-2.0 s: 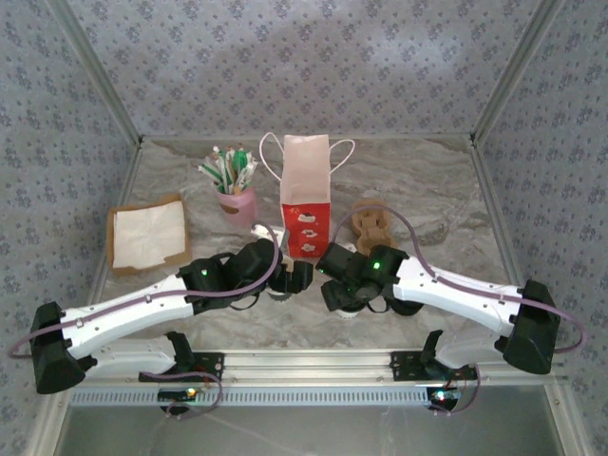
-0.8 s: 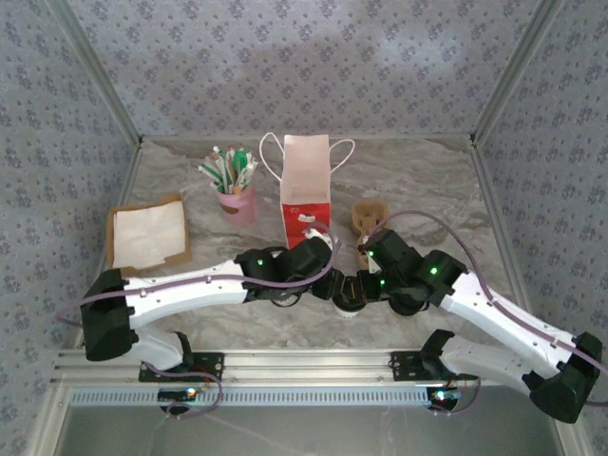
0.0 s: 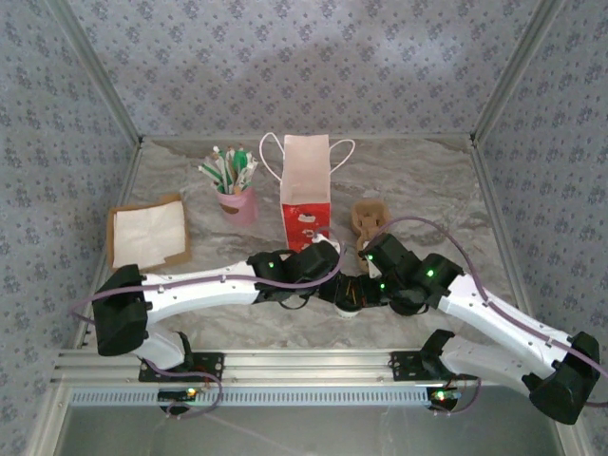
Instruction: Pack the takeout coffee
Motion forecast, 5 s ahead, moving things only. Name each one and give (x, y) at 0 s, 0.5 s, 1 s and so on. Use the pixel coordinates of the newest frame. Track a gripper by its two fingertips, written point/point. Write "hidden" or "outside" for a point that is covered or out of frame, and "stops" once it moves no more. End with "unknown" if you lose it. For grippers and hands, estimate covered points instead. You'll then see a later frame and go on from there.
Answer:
robot's left gripper: (337, 283)/(345, 285) (336, 285)/(343, 287) (328, 282)/(338, 285) (319, 280)/(328, 282) (318, 279)/(328, 281) (320, 281)/(329, 283) (328, 286)/(337, 288) (331, 285)/(340, 287) (319, 272)/(336, 277) (284, 240)/(319, 250) (253, 246)/(291, 254)
robot's right gripper: (357, 297)/(358, 297) (357, 297)/(358, 297) (347, 294)/(351, 293) (341, 298)/(345, 297) (343, 299)/(347, 298) (349, 292)/(356, 292) (357, 285)/(364, 286) (357, 287)/(363, 287) (354, 280)/(373, 278) (367, 273)/(400, 264) (367, 263)/(402, 258)

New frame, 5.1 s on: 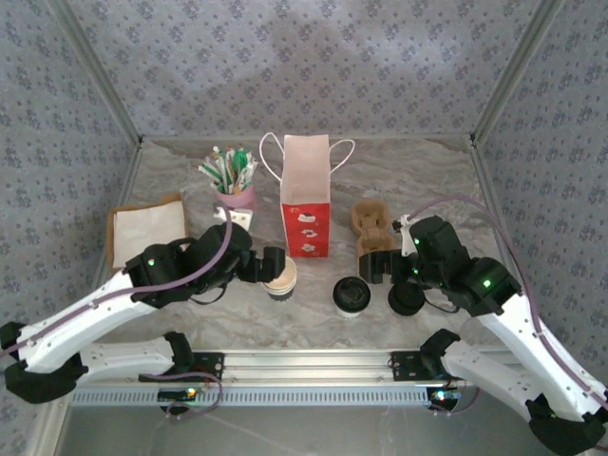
red paper bag: (306, 194) (306, 194) (306, 194) (306, 194) (306, 194) (308, 192) (314, 184) (313, 175) stops
robot's left gripper: (241, 249)/(279, 254) (234, 260)/(269, 260) (264, 260)/(292, 263) (262, 260)/(291, 263) (254, 261)/(282, 263) (290, 247)/(306, 249) (315, 230)/(328, 232) (319, 230)/(334, 232) (329, 240)/(345, 242) (334, 249)/(348, 251) (334, 249)/(348, 251)
robot's right gripper: (363, 263)/(397, 259) (355, 268)/(383, 263) (359, 271)/(385, 266) (344, 292)/(377, 278) (362, 268)/(389, 264) (368, 241)/(391, 242) (370, 230)/(393, 233) (368, 223)/(390, 224) (367, 226)/(387, 227) (365, 230)/(383, 229) (364, 232)/(380, 230)

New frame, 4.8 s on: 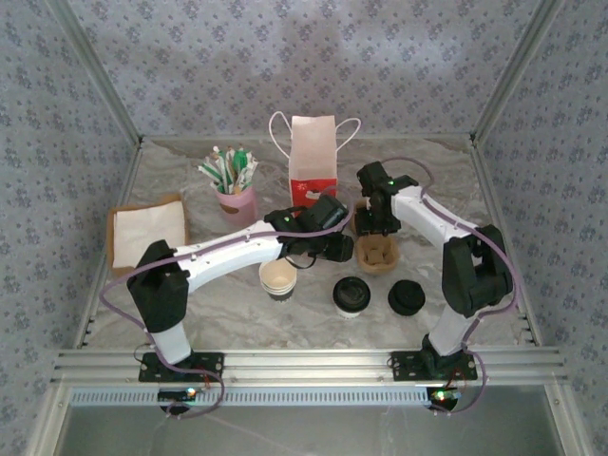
brown pulp cup carrier: (374, 235) (374, 235) (374, 235) (374, 235) (375, 235) (377, 234) (385, 226) (393, 219) (398, 217) stops
robot's left gripper: (334, 249)/(348, 251) (334, 249)/(348, 251) (335, 250)/(348, 252) (335, 250)/(348, 252) (335, 250)/(349, 252) (335, 248)/(348, 250) (332, 241)/(347, 243) (281, 192)/(320, 195) (265, 167)/(298, 166) (284, 165)/(297, 164) (293, 170)/(294, 170)
robot's right gripper: (364, 231)/(381, 229) (365, 232)/(380, 231) (366, 233)/(380, 232) (368, 234)/(380, 232) (370, 232)/(382, 231) (371, 232)/(383, 231) (377, 226)/(388, 226) (390, 216)/(402, 218) (395, 216)/(406, 218) stops

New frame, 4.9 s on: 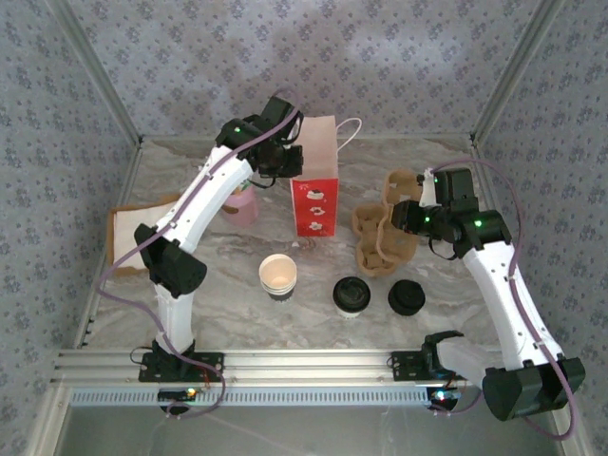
red paper bag: (314, 175) (322, 187) (323, 205) (331, 209) (331, 211) (331, 213) stops
brown pulp cup carrier: (399, 217) (401, 218) (406, 206) (402, 177) (370, 163) (343, 161) (334, 167) (331, 175) (332, 180) (332, 183) (331, 187)
robot's left gripper: (291, 169)/(293, 169) (302, 184)/(303, 184) (297, 206)/(298, 206) (307, 211)/(309, 211) (297, 214)/(315, 214) (257, 202)/(281, 199) (251, 187)/(272, 183) (257, 180)/(277, 175) (269, 178)/(286, 174) (275, 174)/(288, 170) (276, 173)/(288, 170)
robot's right gripper: (395, 216)/(406, 218) (398, 216)/(409, 218) (402, 207)/(413, 210) (404, 178)/(414, 181) (365, 161)/(374, 164) (339, 158)/(349, 160) (330, 167)/(340, 170) (325, 174)/(335, 179) (328, 174)/(337, 179) (327, 179)/(337, 183) (326, 184)/(336, 187)

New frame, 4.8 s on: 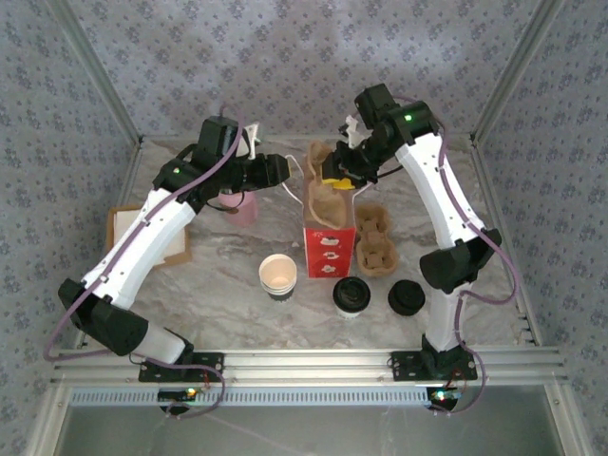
brown pulp cup carrier: (329, 185) (333, 189) (336, 192) (332, 195) stops
robot's left gripper: (275, 174)/(288, 170) (278, 171)/(288, 168) (283, 169)/(292, 166) (286, 170)/(294, 168) stops
robot's right gripper: (324, 181)/(334, 185) (330, 186)/(341, 190) (333, 190)/(344, 192) (333, 191)/(344, 193) (326, 190)/(343, 191) (321, 191)/(341, 191) (321, 190)/(341, 188) (319, 192)/(338, 189) (324, 191)/(334, 189) stops

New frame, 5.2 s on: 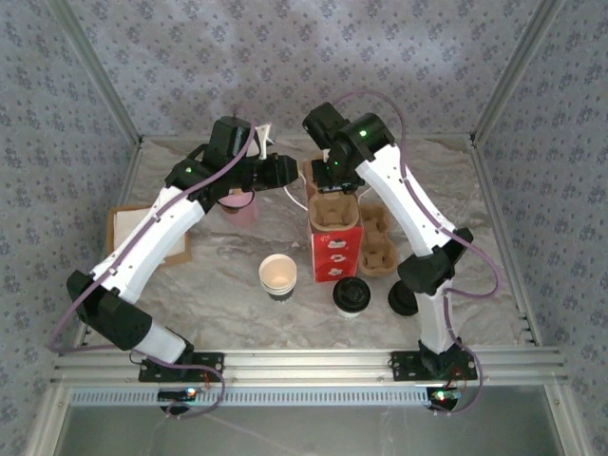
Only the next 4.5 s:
brown pulp cup carrier: (331, 194) (331, 191) (330, 184) (333, 185) (333, 181) (333, 184) (333, 188) (331, 191) (334, 193) (338, 195)
robot's right gripper: (328, 187)/(336, 186) (328, 185)/(336, 184) (327, 179)/(335, 179) (332, 179)/(340, 181) (331, 174)/(339, 176) (331, 177)/(338, 178) (330, 184)/(338, 186) (327, 186)/(334, 187) (328, 190)/(335, 191) (338, 191)/(344, 192)

